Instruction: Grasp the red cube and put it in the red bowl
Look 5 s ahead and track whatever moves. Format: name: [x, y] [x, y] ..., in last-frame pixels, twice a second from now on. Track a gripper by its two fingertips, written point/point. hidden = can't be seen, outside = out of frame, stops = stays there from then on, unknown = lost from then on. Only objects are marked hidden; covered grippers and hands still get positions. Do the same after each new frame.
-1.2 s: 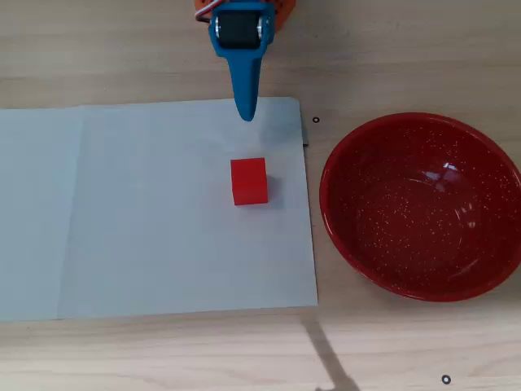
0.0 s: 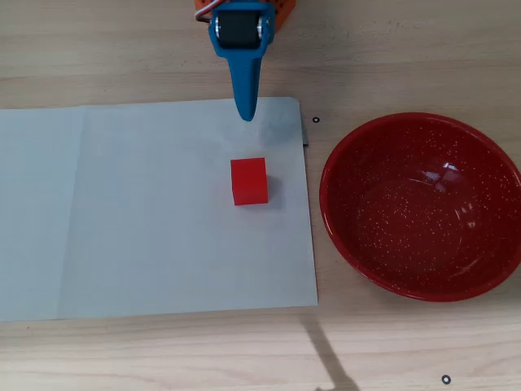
red cube: [249, 182] [249, 182] [249, 182] [249, 182] [249, 182] [249, 182] [249, 182] [249, 178] [261, 161] [320, 140] [380, 120]
blue gripper: [247, 120]/[247, 115] [243, 100]/[243, 96] [239, 83]/[239, 79] [240, 126]/[240, 103] [241, 169]/[242, 126] [242, 206]/[243, 147] [242, 218]/[243, 156] [242, 212]/[243, 156] [255, 186]/[255, 152] [318, 168]/[310, 137] [382, 151]/[366, 121]

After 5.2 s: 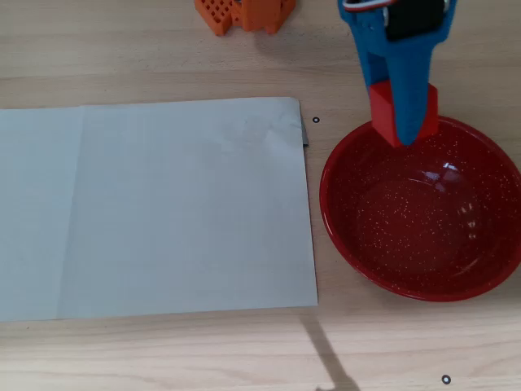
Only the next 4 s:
red cube: [404, 112] [423, 185] [411, 227] [408, 234] stops
blue gripper: [407, 143]/[388, 115] [438, 173]/[402, 140] [416, 141]/[403, 131] [360, 128]/[356, 124] [298, 124]/[297, 119] [249, 121]/[249, 116] [248, 122]/[248, 117] [244, 120]/[244, 115] [243, 120]/[243, 115]

